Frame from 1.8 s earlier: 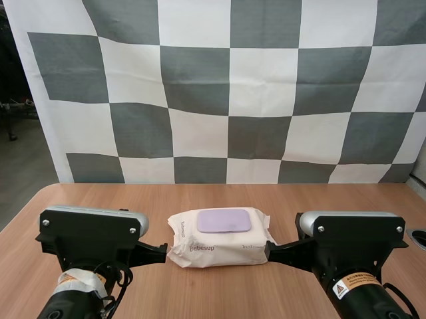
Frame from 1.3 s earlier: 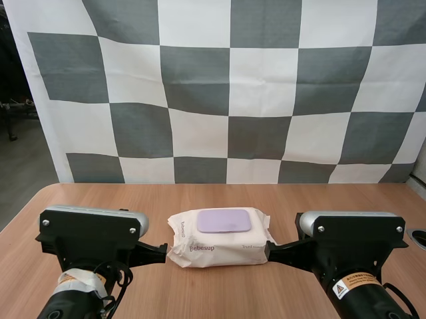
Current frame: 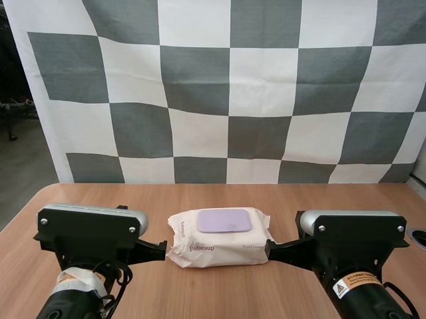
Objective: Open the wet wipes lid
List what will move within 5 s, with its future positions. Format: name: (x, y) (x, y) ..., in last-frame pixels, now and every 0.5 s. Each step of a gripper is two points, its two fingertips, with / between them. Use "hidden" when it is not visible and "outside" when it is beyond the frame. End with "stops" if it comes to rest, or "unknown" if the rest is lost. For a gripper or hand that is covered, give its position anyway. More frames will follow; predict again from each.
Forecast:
robot's left gripper: (124, 211)/(124, 211) (107, 163)/(107, 163) (88, 58)/(88, 58) (85, 18)/(85, 18) (102, 185)/(102, 185) (131, 234)/(131, 234) (168, 211)/(168, 211) (160, 230)/(173, 238) (172, 232)/(185, 240) (173, 231)/(186, 241) (181, 234)/(192, 244)
robot's right gripper: (304, 216)/(304, 216) (320, 168)/(320, 168) (337, 86)/(337, 86) (328, 57)/(328, 57) (342, 116)/(342, 116) (336, 168)/(336, 168) (335, 165)/(335, 165) (331, 160)/(331, 160) (329, 160)/(329, 160) stops

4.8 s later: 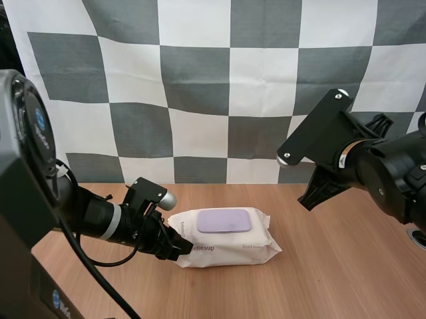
wet wipes pack with purple lid: (222, 237) (222, 237) (222, 238) (225, 239) (230, 241) (230, 244) stops
robot's left gripper: (180, 240)/(192, 249) (182, 233)/(193, 243) (185, 233)/(196, 245) (192, 248)/(200, 256) (202, 253)/(204, 255) (202, 256)/(203, 258) (198, 259)/(199, 260) stops
robot's right gripper: (328, 159)/(328, 159) (325, 161)/(325, 161) (326, 164)/(326, 164) (325, 164)/(325, 164) (307, 190)/(307, 190) (258, 250)/(264, 238) (252, 239)/(250, 219) (255, 253)/(249, 232) (235, 247)/(236, 226) (230, 247)/(231, 227) (228, 242)/(229, 223)

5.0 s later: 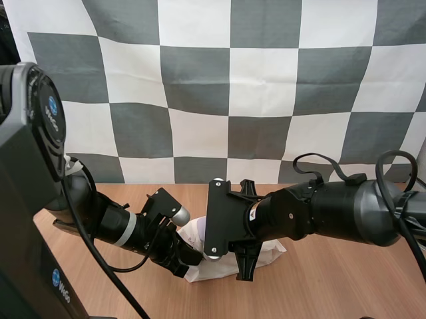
wet wipes pack with purple lid: (229, 246) (229, 246) (229, 245) (229, 244) (227, 242) (225, 240) (225, 240) (224, 239) stops
robot's left gripper: (199, 259)/(200, 260) (199, 259)/(200, 260) (200, 259)/(201, 260) (200, 259)/(201, 260) (199, 259)/(200, 261) (199, 261)/(200, 262) (199, 263)/(199, 264) (199, 263)/(199, 263) (197, 262)/(197, 263) (183, 247)/(190, 256) (172, 206)/(178, 211)
robot's right gripper: (228, 242)/(229, 223) (232, 251)/(232, 231) (229, 243)/(230, 228) (231, 239)/(231, 229) (230, 231)/(230, 227) (226, 219)/(226, 218) (217, 190)/(217, 189) (225, 183)/(225, 183) (222, 176)/(222, 176) (223, 197)/(231, 177) (238, 146)/(239, 146)

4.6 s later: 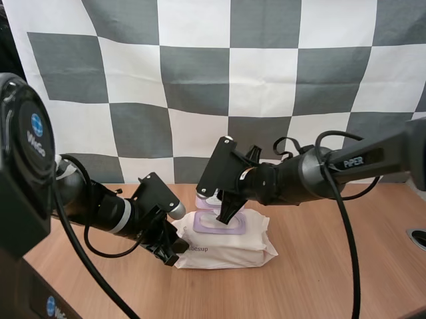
robot's left gripper: (177, 233)/(187, 249) (169, 195)/(170, 195) (115, 109)/(115, 109) (76, 145)/(76, 145) (94, 192)/(94, 192) (127, 204)/(127, 204) (127, 204)/(127, 204) (129, 222)/(129, 222) (124, 226)/(124, 226) stops
robot's right gripper: (224, 192)/(233, 173) (246, 140)/(247, 140) (308, 108)/(308, 108) (315, 120)/(315, 120) (309, 204)/(313, 201) (312, 198)/(314, 197) (293, 226)/(294, 225) (298, 213)/(300, 213) (290, 221)/(291, 221) (302, 227)/(302, 227) (304, 227)/(304, 227)

